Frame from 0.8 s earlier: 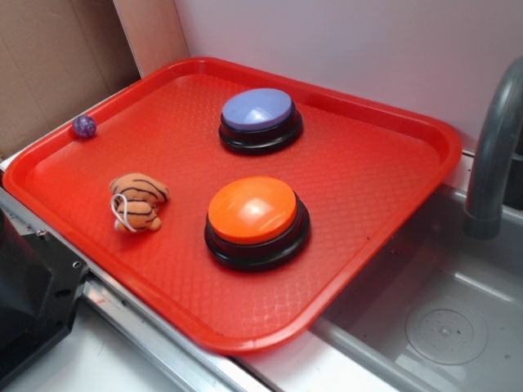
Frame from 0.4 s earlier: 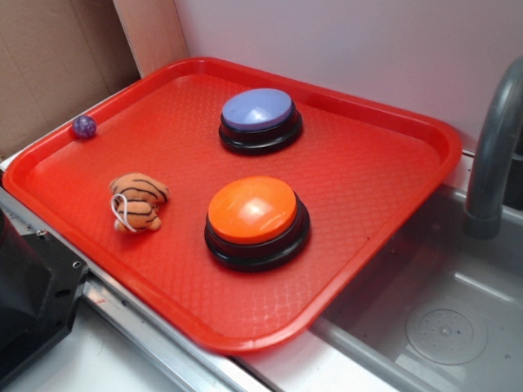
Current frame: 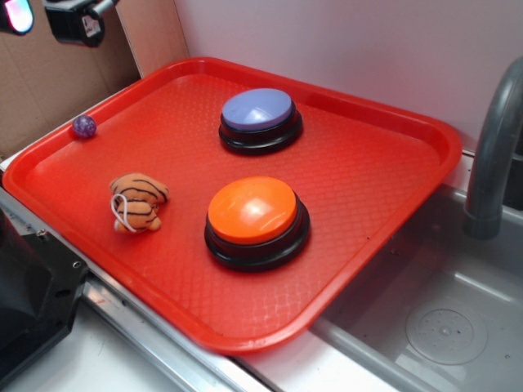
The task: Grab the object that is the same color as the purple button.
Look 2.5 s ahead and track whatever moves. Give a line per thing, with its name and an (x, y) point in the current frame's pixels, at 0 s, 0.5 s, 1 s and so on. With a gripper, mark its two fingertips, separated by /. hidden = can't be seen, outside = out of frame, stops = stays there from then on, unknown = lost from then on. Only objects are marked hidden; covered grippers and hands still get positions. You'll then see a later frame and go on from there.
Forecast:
robot's right gripper: (33, 35)/(90, 43) (36, 75)/(95, 64) (68, 132)/(117, 114) (66, 139)/(113, 121) (67, 141)/(102, 130) (77, 128)/(111, 118)

